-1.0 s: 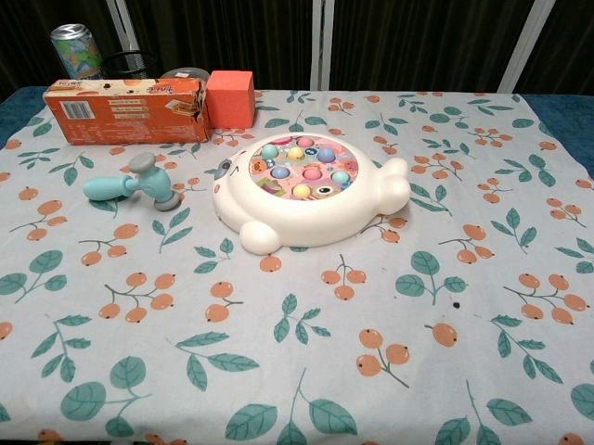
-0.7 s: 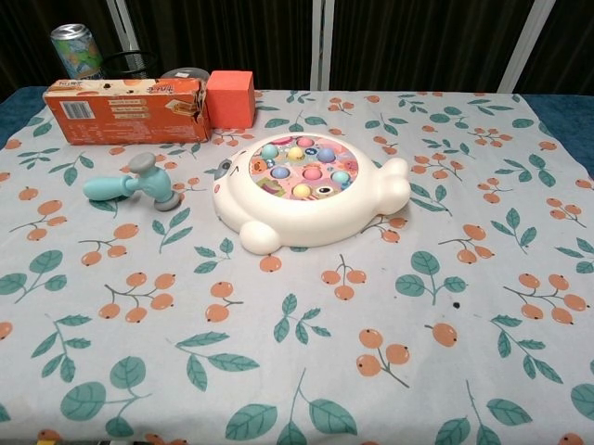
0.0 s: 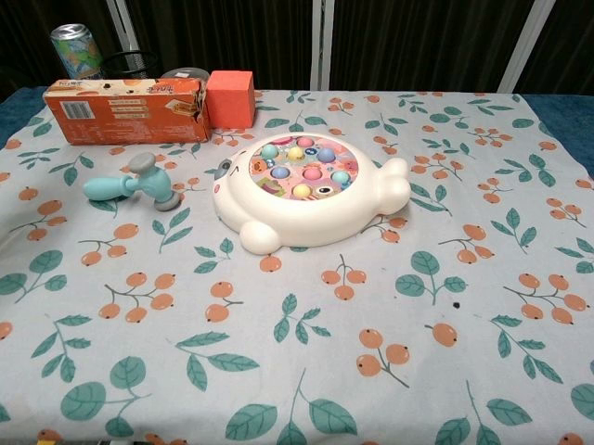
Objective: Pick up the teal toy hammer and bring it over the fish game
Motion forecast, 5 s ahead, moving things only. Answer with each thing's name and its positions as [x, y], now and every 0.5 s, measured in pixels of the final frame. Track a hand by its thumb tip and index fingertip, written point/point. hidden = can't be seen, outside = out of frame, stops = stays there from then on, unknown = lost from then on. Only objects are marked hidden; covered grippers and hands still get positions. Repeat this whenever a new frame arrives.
teal toy hammer: [136, 184] [136, 184] [136, 184] [136, 184] [136, 184] [139, 183] [142, 176] [170, 121] [224, 108] [237, 115] [243, 121]
five-fingered robot hand: outside [110, 186]/[132, 151] [136, 200]/[148, 159] [135, 196]/[147, 158] [139, 197]/[147, 164] [146, 193]/[148, 171] [149, 184]/[150, 164] [178, 130]/[176, 106] [235, 117]/[232, 95] [249, 125]/[246, 103] [254, 132]/[251, 110]

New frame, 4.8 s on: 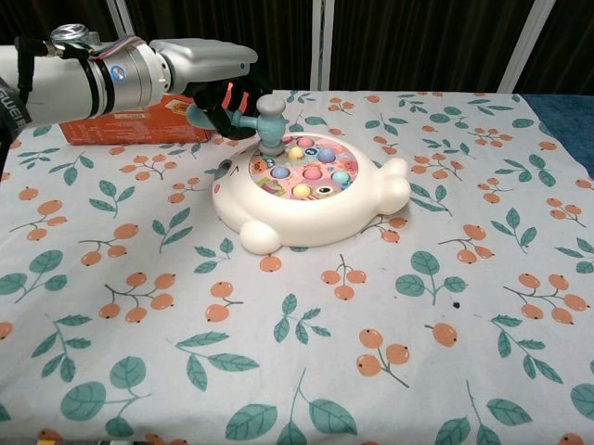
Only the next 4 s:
teal toy hammer: [244, 121] [241, 121] [219, 114] [171, 135] [145, 177] [146, 185] [148, 181] stops
five-fingered robot hand: [255, 133]/[252, 110] [253, 132]/[250, 110] [233, 124]/[229, 102] [185, 142]/[180, 122] [155, 186]/[157, 163] [154, 194]/[163, 169] [153, 192]/[163, 165] [157, 191]/[175, 164] [73, 129]/[97, 66]

